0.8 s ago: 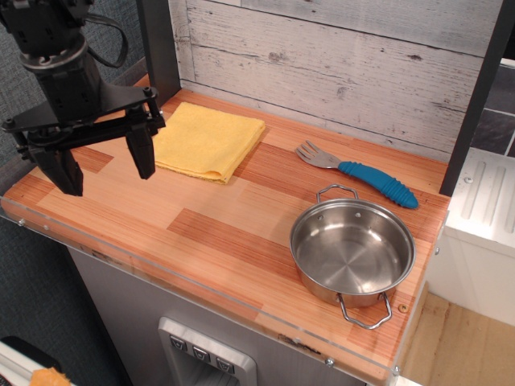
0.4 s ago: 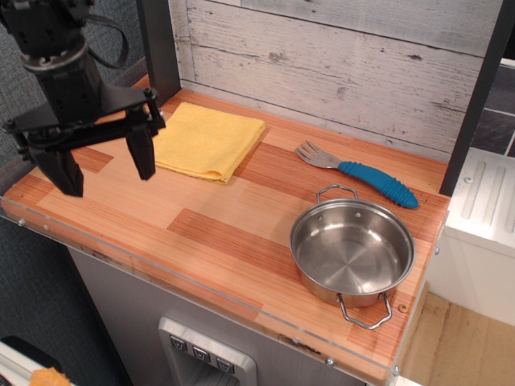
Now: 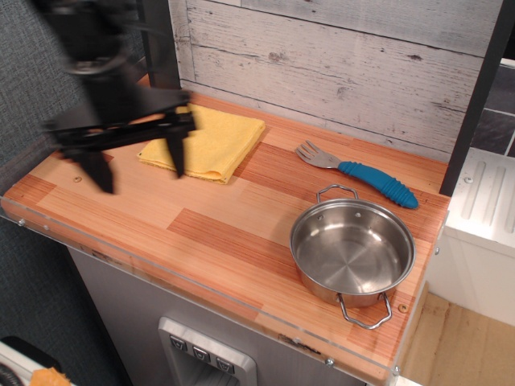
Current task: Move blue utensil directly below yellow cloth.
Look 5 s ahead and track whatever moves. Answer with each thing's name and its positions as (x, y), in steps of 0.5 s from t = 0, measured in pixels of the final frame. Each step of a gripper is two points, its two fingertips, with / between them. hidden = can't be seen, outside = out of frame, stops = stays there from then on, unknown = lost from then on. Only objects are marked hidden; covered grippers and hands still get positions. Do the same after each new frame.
blue-handled fork: (361, 174) (361, 174) (361, 174) (361, 174) (361, 174) (363, 172) (366, 170) (368, 171) (346, 148) (277, 147) (216, 161)
black robot gripper: (108, 192)/(179, 176) (200, 164)/(263, 143) (277, 150)/(332, 127) (322, 159)/(373, 138) (332, 167)/(381, 150) (340, 173)/(387, 160) (346, 172)/(377, 162) (348, 172)/(372, 164) (326, 151)/(348, 140) (256, 152)/(278, 138) (196, 166)/(218, 152)

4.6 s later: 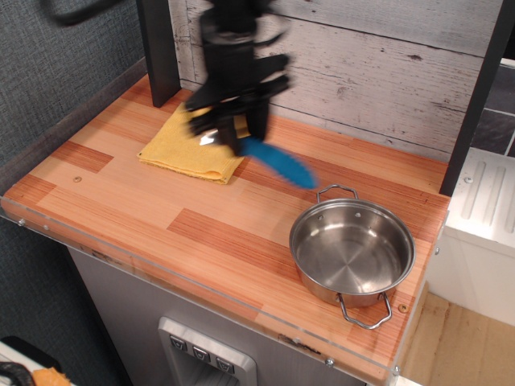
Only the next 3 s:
blue-handled fork: (258, 150) (206, 164) (154, 177) (112, 188) (114, 191) (116, 194) (117, 195)
black robot gripper: (237, 155)/(258, 142) (185, 169)/(207, 155) (134, 182)/(157, 169) (92, 193)/(117, 180) (86, 195)/(123, 181) (81, 196)/(130, 183) (77, 197)/(134, 184)

